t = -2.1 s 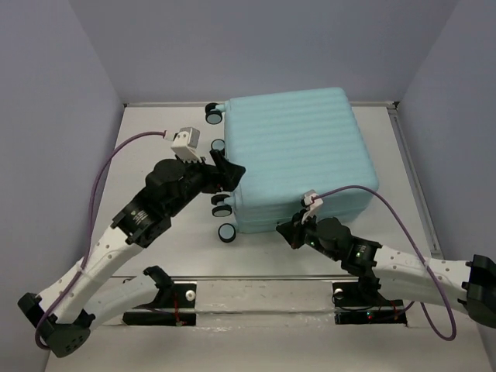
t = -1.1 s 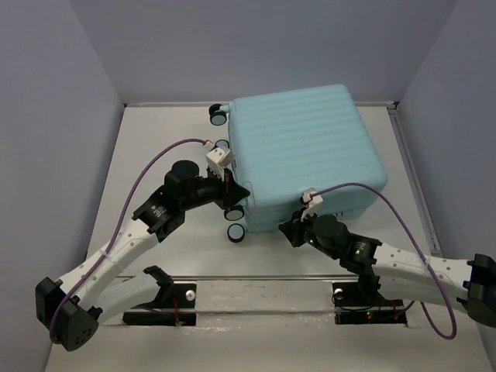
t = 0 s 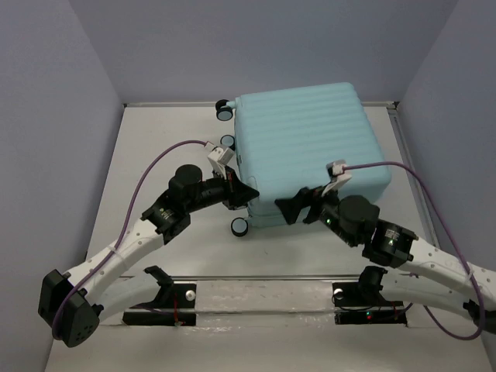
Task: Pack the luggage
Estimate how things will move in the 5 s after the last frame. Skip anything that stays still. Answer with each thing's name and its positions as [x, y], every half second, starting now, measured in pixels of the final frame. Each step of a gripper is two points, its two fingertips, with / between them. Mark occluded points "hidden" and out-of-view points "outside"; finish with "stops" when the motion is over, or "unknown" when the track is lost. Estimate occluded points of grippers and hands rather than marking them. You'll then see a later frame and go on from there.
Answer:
light blue wheeled suitcase: [308, 154] [308, 154] [297, 149] [266, 146] [254, 144] [254, 144] [252, 143] [238, 136] [242, 135] stops
robot's left gripper: [258, 192]/[258, 192] [256, 211]/[256, 211] [257, 209]/[257, 209] [263, 208]/[269, 212] [195, 187]/[222, 194] [211, 194]/[234, 204] [227, 199]/[242, 209] [277, 194]/[293, 202] [294, 187]/[310, 190] [301, 185]/[316, 185] [303, 185]/[318, 186]
robot's right gripper: [273, 201]/[296, 193] [362, 128]/[389, 141] [332, 108]/[354, 113] [283, 97]/[303, 95] [299, 107]/[323, 105] [309, 181]/[328, 183] [303, 179]/[310, 180] [297, 142]/[306, 142] [304, 201]/[304, 201] [296, 200]/[302, 198] [294, 194]/[301, 191]

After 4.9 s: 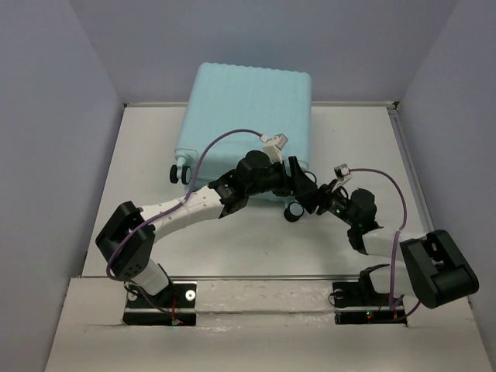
light blue wheeled suitcase: [245, 133] [247, 133] [239, 136] [235, 137] [235, 137] [238, 136] [240, 132] [241, 127] [245, 122] [249, 131] [250, 134]
robot's left gripper: [302, 185]/[317, 185] [311, 191]/[323, 191] [338, 147]/[338, 147] [251, 172]/[271, 178] [259, 199]/[280, 204] [273, 197]/[286, 199] [288, 190]/[301, 190] [291, 178]/[304, 176] [304, 167]/[317, 163] [220, 140]/[245, 139] [174, 184]/[201, 180]
robot's right gripper: [295, 195]/[301, 192] [297, 190]/[297, 190] [269, 206]/[269, 206] [272, 204]/[273, 204] [271, 203]/[271, 203] [272, 203]/[272, 203] [287, 202]/[287, 202] [269, 192]/[269, 192] [265, 178]/[265, 178] [270, 202]/[270, 202] [272, 202]/[272, 202]

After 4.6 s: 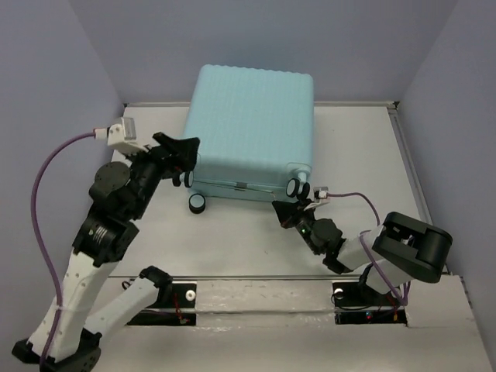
light blue wheeled suitcase: [250, 134] [250, 134] [250, 134] [254, 134] [274, 131] [278, 135] stops
robot's left gripper: [177, 144]/[203, 139] [173, 184]/[201, 180] [177, 180]/[191, 178] [190, 181]/[205, 179] [237, 185]/[250, 182] [235, 189]/[248, 186] [239, 197]/[254, 194] [234, 192]/[251, 188] [221, 185]/[239, 182] [212, 212]/[226, 208] [206, 213]/[220, 208]
robot's right gripper: [272, 202]/[272, 202] [272, 202]/[272, 202] [272, 202]/[272, 202] [271, 199]/[271, 199] [219, 198]/[219, 198] [202, 210]/[212, 208] [231, 228]/[249, 218] [231, 201]/[253, 190] [234, 182]/[239, 180] [236, 186]/[255, 177] [219, 196]/[241, 180]

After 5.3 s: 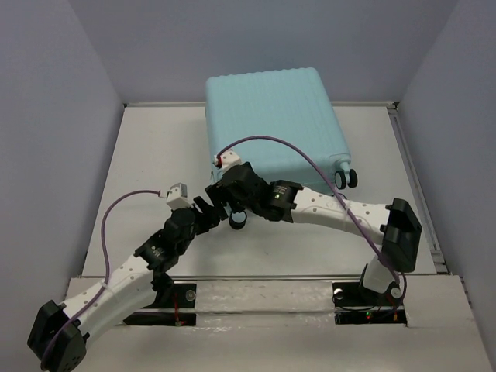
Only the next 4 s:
light blue wheeled suitcase: [275, 137] [277, 136] [285, 137] [286, 137] [286, 137] [284, 139] [284, 139] [282, 141] [281, 143]
robot's left gripper: [205, 213]/[219, 208] [208, 211]/[221, 208] [225, 210]/[234, 210] [243, 204]/[254, 208] [251, 205]/[252, 206] [239, 200]/[239, 200] [235, 191]/[235, 191] [156, 155]/[177, 150] [147, 177]/[170, 174]
robot's right gripper: [218, 202]/[241, 187] [231, 197]/[246, 190] [262, 205]/[275, 197] [262, 205]/[275, 197] [261, 206]/[274, 198] [261, 208]/[274, 201] [260, 212]/[273, 204] [246, 221]/[263, 209] [268, 200]/[292, 182]

